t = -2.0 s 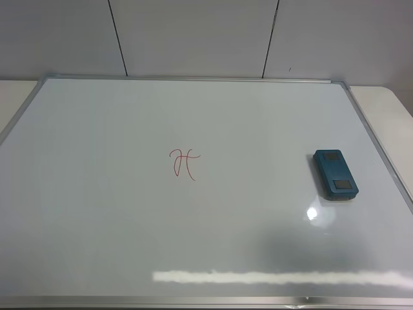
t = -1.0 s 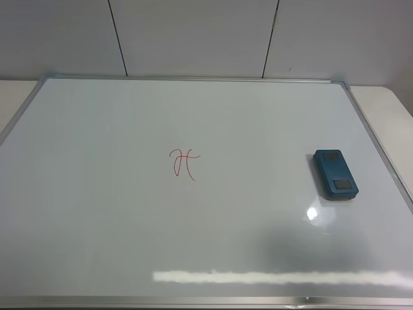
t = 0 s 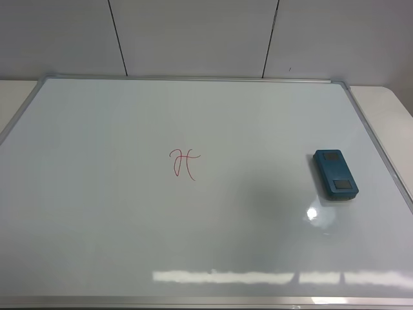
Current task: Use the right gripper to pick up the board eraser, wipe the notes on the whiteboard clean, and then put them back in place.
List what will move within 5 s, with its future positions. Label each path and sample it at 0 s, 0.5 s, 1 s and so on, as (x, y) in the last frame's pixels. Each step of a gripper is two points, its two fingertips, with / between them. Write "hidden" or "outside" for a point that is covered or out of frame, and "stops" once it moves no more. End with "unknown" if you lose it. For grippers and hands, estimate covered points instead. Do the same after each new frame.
blue board eraser: (336, 174) (336, 174) (336, 174) (336, 174) (336, 174) (336, 174) (337, 176) (338, 171) (318, 147) (284, 121) (259, 125)
black robot gripper: outside (381, 145)/(412, 145) (368, 157)/(412, 157) (350, 157)/(409, 156) (327, 166)/(378, 166) (315, 176)/(365, 175) (321, 179)/(360, 178) (325, 174)/(353, 173) (306, 151)/(333, 148) (274, 125)/(297, 117) (251, 130)/(271, 120)

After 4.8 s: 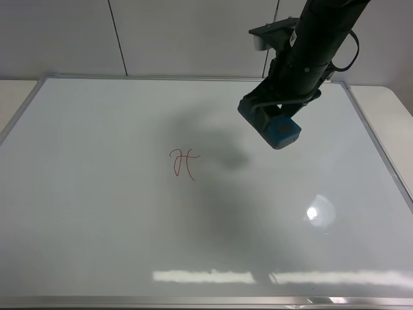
blue board eraser: (270, 125) (236, 127) (199, 139) (194, 155) (191, 160) (170, 173) (159, 181) (186, 157) (213, 139) (202, 143) (176, 152)
black robot gripper: (261, 129)/(282, 119) (230, 133)/(247, 121) (192, 145)/(208, 133) (188, 162)/(203, 150) (185, 168)/(199, 156) (163, 182)/(178, 168) (150, 190)/(166, 176) (179, 165)/(195, 152) (207, 145)/(223, 135) (195, 149)/(210, 138) (170, 159)/(185, 147)

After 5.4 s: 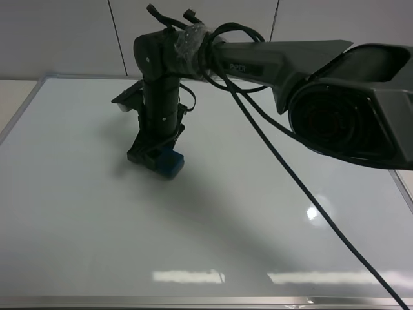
blue board eraser: (158, 159) (147, 170) (162, 131) (192, 82) (242, 58) (305, 82) (332, 126) (334, 155) (334, 174) (328, 175) (313, 179)
black robot gripper: (152, 167)/(166, 154) (139, 179)/(155, 165) (152, 140)/(171, 128) (181, 89)/(205, 79) (230, 65)/(257, 57) (291, 88)/(320, 85) (317, 130)/(348, 130) (319, 157)/(350, 159) (319, 176)/(351, 178) (316, 174)/(355, 178) (308, 171)/(363, 177)

